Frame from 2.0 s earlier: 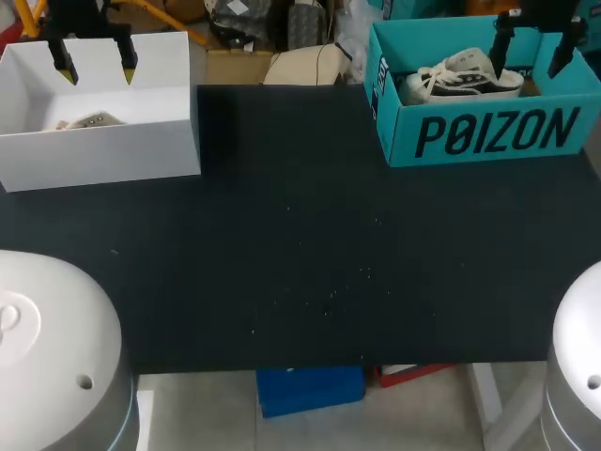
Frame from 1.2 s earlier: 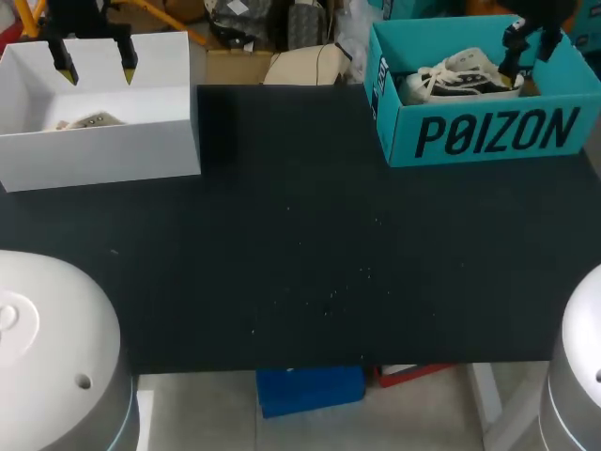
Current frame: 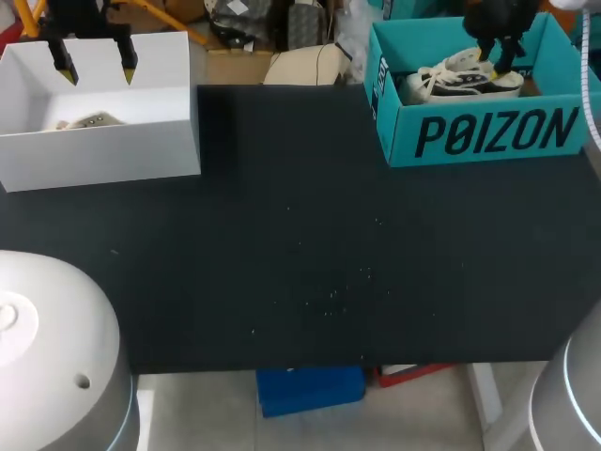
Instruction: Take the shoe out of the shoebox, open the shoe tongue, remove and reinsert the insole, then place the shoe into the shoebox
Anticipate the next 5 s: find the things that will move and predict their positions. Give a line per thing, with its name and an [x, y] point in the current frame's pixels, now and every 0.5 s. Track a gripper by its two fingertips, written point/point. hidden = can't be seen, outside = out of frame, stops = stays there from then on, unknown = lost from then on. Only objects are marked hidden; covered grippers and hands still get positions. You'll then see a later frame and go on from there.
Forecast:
black and white canvas sneaker: [463, 85] [463, 85] [463, 85] [463, 85] [462, 86] [468, 82] [485, 58] [481, 34] [459, 16] [420, 21] [335, 109]
robot's right gripper: [492, 79]/[483, 65] [479, 76]/[474, 65] [474, 81]/[473, 72] [468, 94]/[468, 87] [467, 100]/[467, 94] [468, 96]/[468, 95] [491, 72]/[491, 72] [509, 24]/[509, 24] outside [428, 25]/[428, 24] [323, 131]/[323, 131]

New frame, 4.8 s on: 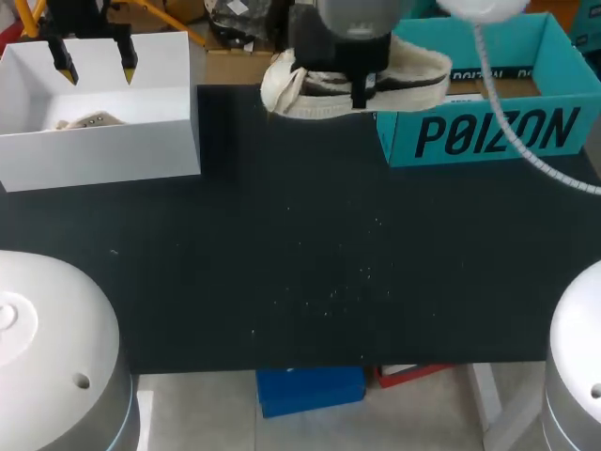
black and white canvas sneaker: [355, 80] [304, 154] [280, 208] [282, 227] stops
insole with blue underside: hidden [285, 191] [282, 214] [284, 232] stops
robot's right gripper: [361, 96]/[361, 95] [297, 176]/[297, 175] [277, 229]/[277, 228] [291, 247]/[291, 246] [288, 245]/[292, 215] [315, 215]/[308, 171] [346, 214]/[335, 169] [349, 214]/[338, 170] [349, 211]/[346, 170] [351, 219]/[352, 180] [350, 236]/[350, 199]

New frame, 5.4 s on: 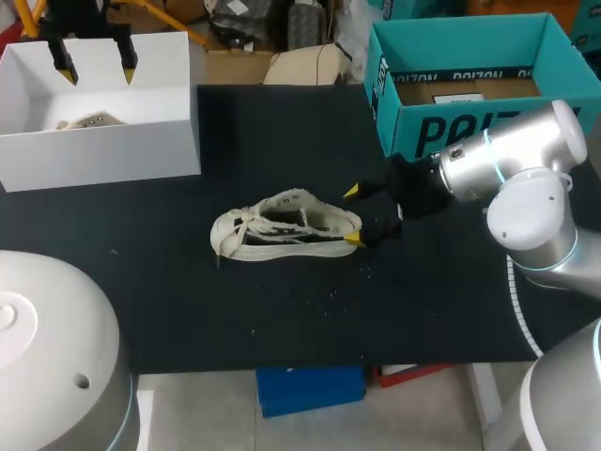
robot's left gripper: [77, 81]/[126, 81] [77, 81]/[126, 81] [77, 81]/[126, 81] [77, 81]/[126, 81] [124, 76]/[175, 76] [190, 117]/[242, 121] [210, 156]/[262, 162] [209, 154]/[262, 158] [242, 181]/[293, 188] [270, 197]/[316, 210] [271, 210]/[314, 226]
robot's right gripper: [344, 240]/[344, 204] [340, 244]/[341, 210] [333, 251]/[335, 218] [331, 253]/[331, 223] stops

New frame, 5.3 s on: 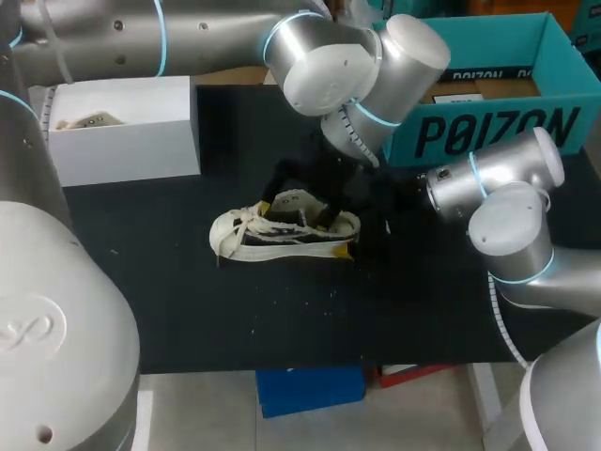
robot's left gripper: [265, 211]/[305, 230] [278, 216]/[297, 225] [293, 215]/[294, 215] [277, 204]/[278, 205] [234, 218]/[235, 218] [194, 211]/[224, 220] [178, 225]/[223, 233] [214, 201]/[245, 210] [260, 193]/[260, 194] [264, 194]/[264, 194] [289, 188]/[289, 188]

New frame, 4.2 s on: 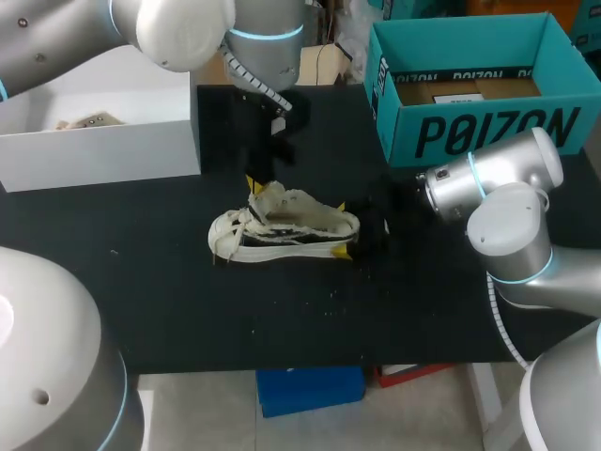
robot's left gripper: [263, 193]/[263, 193] [273, 192]/[273, 192] [296, 192]/[296, 192] [300, 207]/[300, 207] [299, 219]/[299, 219] [298, 216]/[298, 216] [295, 227]/[295, 227] [299, 242]/[299, 242] [304, 249]/[304, 249] [308, 243]/[308, 249] [294, 237]/[296, 252]

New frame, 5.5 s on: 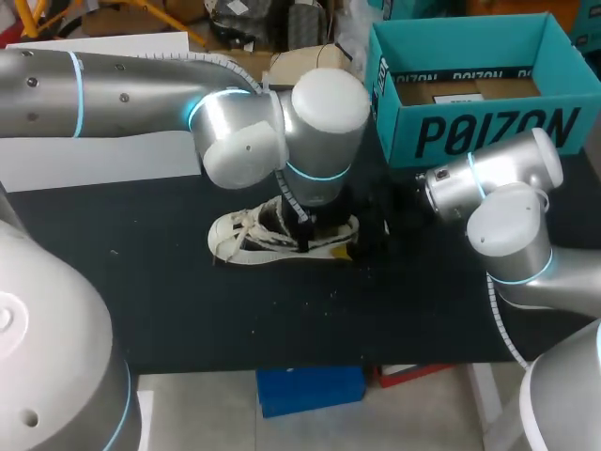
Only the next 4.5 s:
insole with blue underside: [285, 235] [285, 235] [285, 234] [285, 233] [287, 229] [290, 227] [295, 228] [295, 229] [297, 229] [301, 230]
robot's left gripper: [294, 236]/[295, 253] [291, 223]/[294, 242] [290, 222]/[293, 241] [293, 236]/[294, 239] [292, 229]/[292, 230] [297, 225]/[297, 226] [312, 221]/[310, 232] [320, 214]/[318, 240] [334, 216]/[333, 233] [337, 229]/[337, 233]

